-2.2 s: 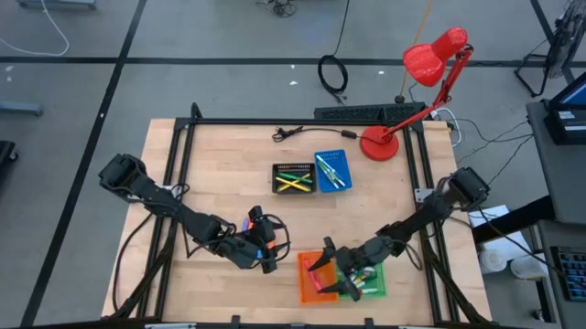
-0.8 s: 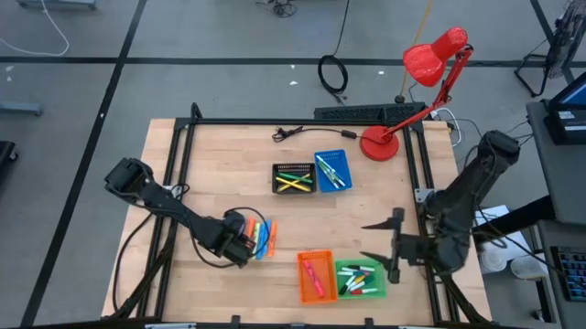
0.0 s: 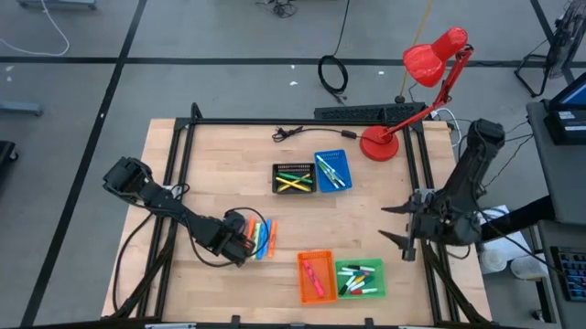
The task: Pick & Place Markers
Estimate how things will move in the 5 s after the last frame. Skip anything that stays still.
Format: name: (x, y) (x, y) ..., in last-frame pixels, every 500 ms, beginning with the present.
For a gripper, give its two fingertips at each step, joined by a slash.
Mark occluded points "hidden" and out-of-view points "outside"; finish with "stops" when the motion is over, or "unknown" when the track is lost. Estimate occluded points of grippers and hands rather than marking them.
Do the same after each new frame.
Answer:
purple marker: (244, 236) (242, 233) (277, 261) (319, 277) (313, 277) (308, 278) stops
orange marker: (250, 237) (250, 237) (250, 237) (250, 237) (250, 237) (250, 237) (250, 237) hidden hidden hidden (273, 247)
pale yellow marker: (255, 240) (255, 240) (255, 240) (255, 240) (255, 240) (255, 240) (255, 240) hidden hidden (268, 243) (274, 245)
blue marker: (261, 241) (261, 241) (261, 241) (261, 241) (261, 241) (261, 241) (261, 241) (263, 241) (274, 241) (288, 243) (296, 243)
blue marker: (266, 237) (266, 237) (266, 237) (266, 237) (266, 237) (266, 237) (266, 237) (268, 236) (280, 236) (294, 238) (302, 238)
orange marker: (272, 239) (272, 239) (272, 239) (272, 239) (272, 239) (272, 239) (272, 239) (274, 238) (286, 239) (301, 238) (307, 238)
robot's left gripper: (230, 233)/(238, 238) (236, 232)/(239, 234) (279, 263)/(280, 266) (319, 275)/(321, 279) (317, 276)/(319, 281) (317, 269)/(323, 281) (253, 241)/(263, 250) (239, 235)/(248, 242) (243, 234)/(251, 240) (247, 234)/(250, 236) (279, 254)/(280, 258)

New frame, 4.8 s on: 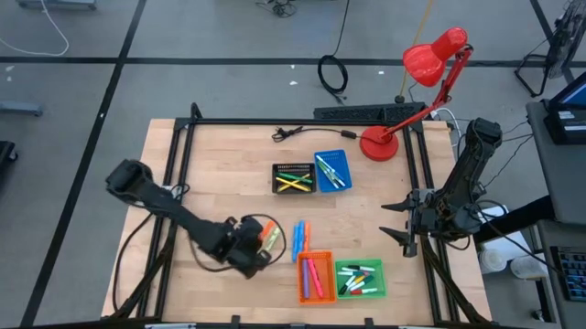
orange marker: (262, 236) (289, 263) (303, 269) (317, 274) (325, 278) stops
pale yellow marker: (269, 243) (280, 249) (282, 250) (284, 251) (285, 252) (285, 252) (286, 253) (289, 254) (284, 250) (278, 246) (275, 247)
robot's left gripper: (259, 236)/(262, 239) (289, 267)/(291, 270) (308, 275)/(309, 279) (309, 273)/(313, 283) (278, 258)/(284, 267) (279, 253)/(284, 260) (276, 251)/(282, 258) (283, 262)/(288, 271) (284, 255)/(290, 263) (268, 247)/(274, 253) (269, 249)/(271, 251)

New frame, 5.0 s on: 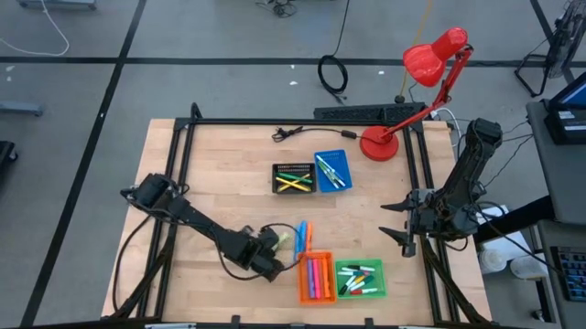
pale yellow marker: (275, 247) (306, 275) (317, 270) (317, 281) stops
blue marker: (298, 243) (298, 243) (298, 243) (293, 243) (293, 243) (292, 243) (290, 242) (287, 241) (278, 247) (289, 265) (310, 275)
robot's left gripper: (269, 249)/(271, 251) (299, 281)/(299, 285) (311, 273)/(313, 277) (307, 270)/(313, 283) (279, 225)/(288, 234) (283, 230)/(290, 236) (289, 232)/(296, 238) (282, 236)/(288, 242) (271, 241)/(273, 244) (289, 256)/(291, 260) (318, 271)/(319, 275)

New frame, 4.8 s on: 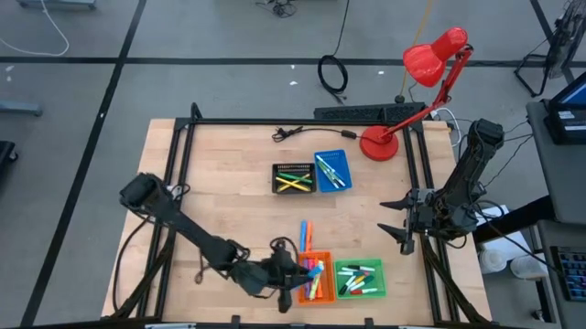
blue marker: (306, 278) (315, 271) (316, 274) (314, 269) stops
blue marker: (303, 238) (303, 238) (303, 238) hidden hidden (296, 233) hidden (281, 233) (303, 262) (315, 272) (312, 281)
robot's left gripper: (313, 274)/(313, 278) (319, 266)/(320, 272) (316, 262)/(320, 277) (293, 219)/(304, 229) (298, 226)/(307, 236) (282, 226)/(292, 236) (269, 232)/(277, 242) (272, 232)/(274, 235) (302, 264)/(302, 268) (309, 276)/(310, 280) (307, 271)/(310, 286)

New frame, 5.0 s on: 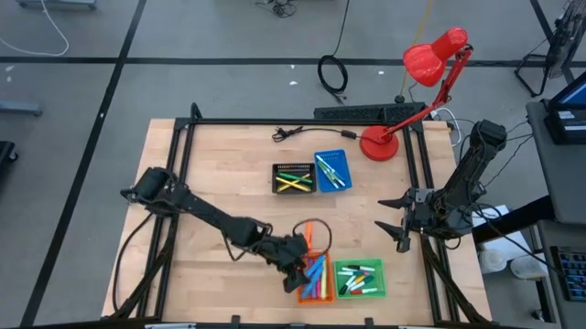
orange marker: (309, 238) hidden (299, 234) (300, 239) (301, 238) (303, 234) (297, 231) (313, 261) (308, 274) (301, 279) (301, 279)
robot's left gripper: (307, 268)/(310, 283) (313, 228)/(320, 241) (300, 232)/(309, 242) (290, 219)/(294, 235) (296, 227)/(298, 243) (296, 235)/(296, 238) (293, 222)/(295, 225) (314, 267)/(315, 271) (312, 276)/(316, 288) (286, 277)/(276, 299) (244, 224)/(230, 246)

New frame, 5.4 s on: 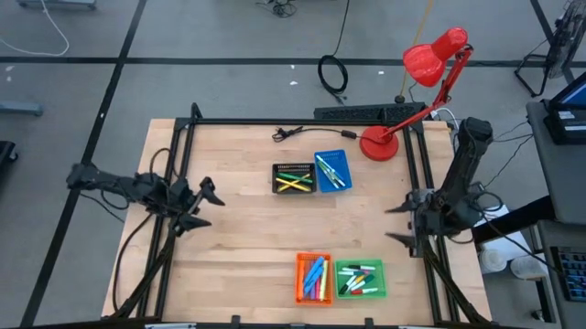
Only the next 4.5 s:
robot's left gripper: (224, 205)/(211, 224) (218, 210)/(204, 230) (221, 215)/(207, 233) (219, 217)/(204, 237) (226, 209)/(216, 229) (230, 204)/(222, 224) stops
robot's right gripper: (385, 230)/(385, 211) (376, 232)/(371, 213) (367, 211)/(365, 194) (376, 218)/(372, 201) (376, 216)/(373, 198) (378, 214)/(375, 195) (371, 220)/(368, 203) stops

